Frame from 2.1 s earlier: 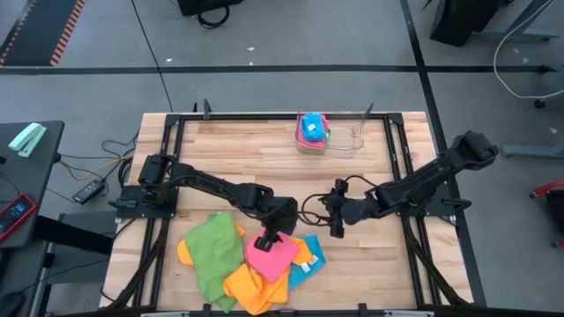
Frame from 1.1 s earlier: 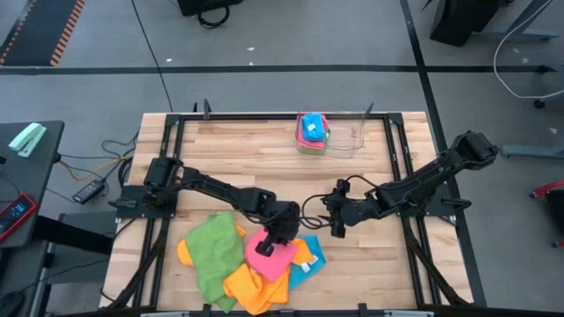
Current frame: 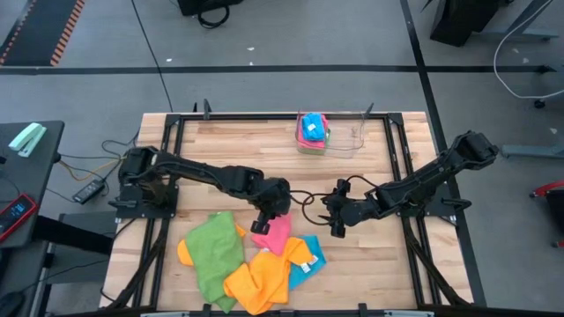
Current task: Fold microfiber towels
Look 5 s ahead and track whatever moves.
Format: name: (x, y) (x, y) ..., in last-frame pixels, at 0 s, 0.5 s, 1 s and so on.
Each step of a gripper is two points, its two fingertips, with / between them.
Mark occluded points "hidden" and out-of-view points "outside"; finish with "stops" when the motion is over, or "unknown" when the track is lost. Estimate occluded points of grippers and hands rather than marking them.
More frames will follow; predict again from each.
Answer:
pink microfiber towel: (272, 232) (287, 215) (299, 192) (301, 192) stops
robot's left gripper: (281, 214)/(280, 216) (303, 194)/(303, 195) (305, 171)/(305, 173) (300, 181)/(299, 193) (297, 192)/(295, 205) (296, 197)/(294, 209) (295, 197)/(293, 209) (293, 195)/(292, 204) (293, 194)/(291, 201) (293, 195)/(292, 197) (297, 200)/(297, 203)

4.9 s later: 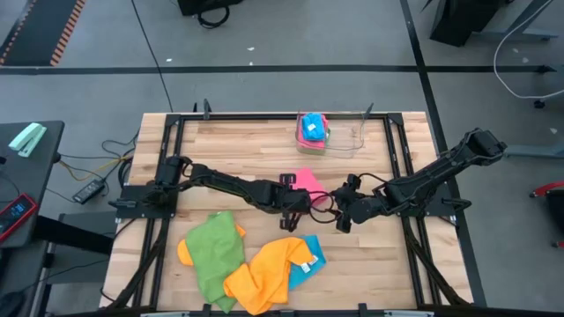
pink microfiber towel: (304, 192) (305, 192) (305, 192) (304, 193) (303, 194) (302, 194) (301, 196) (301, 201) (301, 205) (298, 207) (298, 209)
robot's left gripper: (298, 199)/(298, 201) (297, 205)/(297, 208) (297, 197)/(295, 210) (299, 187)/(299, 198) (292, 193)/(290, 203) (287, 194)/(285, 204) (283, 194)/(281, 203) (290, 190)/(288, 201) (309, 185)/(306, 198) (314, 187)/(306, 202) (302, 192)/(294, 204)
robot's right gripper: (326, 209)/(330, 194) (326, 211)/(330, 196) (326, 211)/(330, 196) (329, 203)/(335, 189) (325, 194)/(333, 186) (315, 201)/(323, 193) (314, 201)/(320, 195) (316, 202)/(316, 201) (318, 205)/(318, 204) (314, 206)/(314, 205) (312, 204)/(312, 203)

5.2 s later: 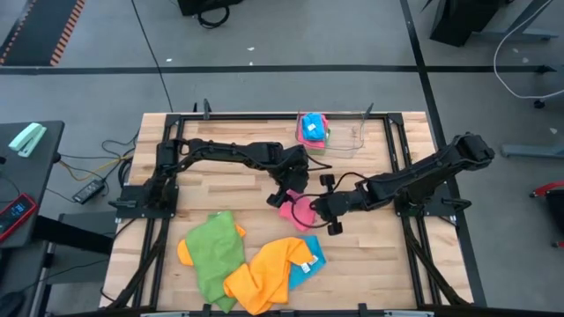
pink microfiber towel: (299, 210) (300, 210) (305, 191) (317, 169) (322, 167) (321, 183) (315, 197) (311, 208) (309, 209) stops
robot's left gripper: (303, 193)/(295, 203) (296, 198)/(291, 204) (299, 188)/(298, 189) (314, 155)/(314, 156) (318, 162)/(318, 162) (315, 182)/(314, 184) (303, 202)/(301, 206) (298, 212)/(294, 222) (292, 212)/(287, 225) (284, 211)/(280, 222) (291, 229)/(287, 238)
robot's right gripper: (311, 207)/(311, 206) (314, 207)/(314, 206) (322, 189)/(322, 189) (332, 156)/(332, 155) (335, 160)/(335, 160) (330, 180)/(330, 179) (325, 207)/(323, 202) (332, 219)/(330, 205) (330, 218)/(330, 204) (323, 216)/(325, 201) (323, 218)/(326, 204)

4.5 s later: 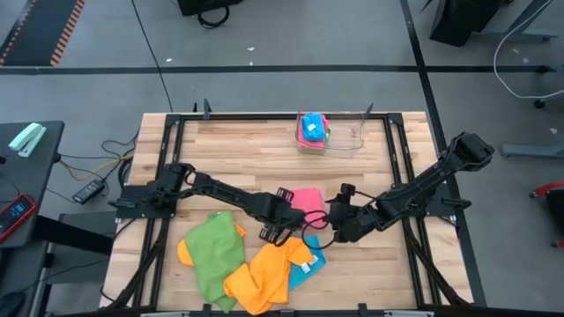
pink microfiber towel: (307, 210) (307, 210) (307, 211) (306, 211) (304, 210) (301, 209) (300, 207) (299, 204) (298, 204) (298, 201) (298, 196)
robot's left gripper: (284, 211)/(280, 222) (291, 229)/(287, 238) (288, 218)/(283, 226) (288, 200)/(281, 206) (286, 202)/(283, 204) (282, 198)/(282, 199) (284, 196)/(283, 197) (286, 189)/(279, 193) (291, 192)/(284, 204) (286, 198)/(283, 207) (285, 190)/(282, 196)
robot's right gripper: (323, 216)/(325, 201) (323, 218)/(326, 204) (324, 219)/(327, 205) (324, 219)/(327, 205) (323, 219)/(326, 205) (313, 227)/(316, 213) (313, 228)/(316, 214) (319, 223)/(322, 209) (324, 217)/(327, 204) (321, 206)/(324, 193) (318, 199)/(319, 186)

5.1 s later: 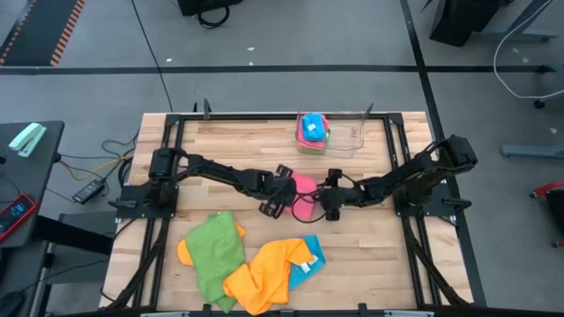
pink microfiber towel: (298, 195) (297, 191) (295, 188) (294, 187) (293, 187) (293, 187) (290, 191) (285, 197) stops
robot's left gripper: (287, 187)/(284, 193) (286, 181)/(283, 187) (297, 201)/(295, 211) (303, 208)/(302, 221) (303, 207)/(302, 219) (302, 208)/(302, 214) (296, 218)/(296, 219) (277, 228)/(277, 229) (274, 227)/(274, 229) (274, 227)/(274, 229) (273, 223)/(273, 224)
robot's right gripper: (317, 198)/(318, 186) (323, 204)/(324, 191) (333, 197)/(334, 184) (332, 196)/(334, 183) (331, 202)/(334, 188) (332, 204)/(334, 191) (323, 210)/(324, 196) (303, 218)/(301, 205) (298, 216)/(294, 205) (300, 213)/(295, 205) (297, 213)/(297, 212)

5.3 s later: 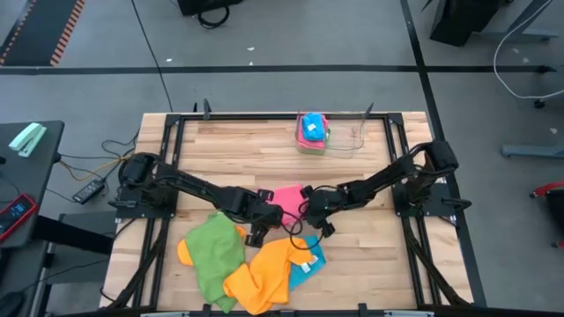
pink microfiber towel: (286, 205) (290, 217) (290, 217) (290, 214) (290, 212) stops
robot's left gripper: (270, 221)/(270, 224) (280, 217)/(280, 218) (279, 218)/(278, 218) (274, 215)/(274, 216) (273, 214)/(273, 215) (271, 214)/(271, 215) (273, 208)/(273, 208) (276, 219)/(276, 219) (275, 219)/(275, 219) (272, 213)/(272, 213) (272, 217)/(272, 218)

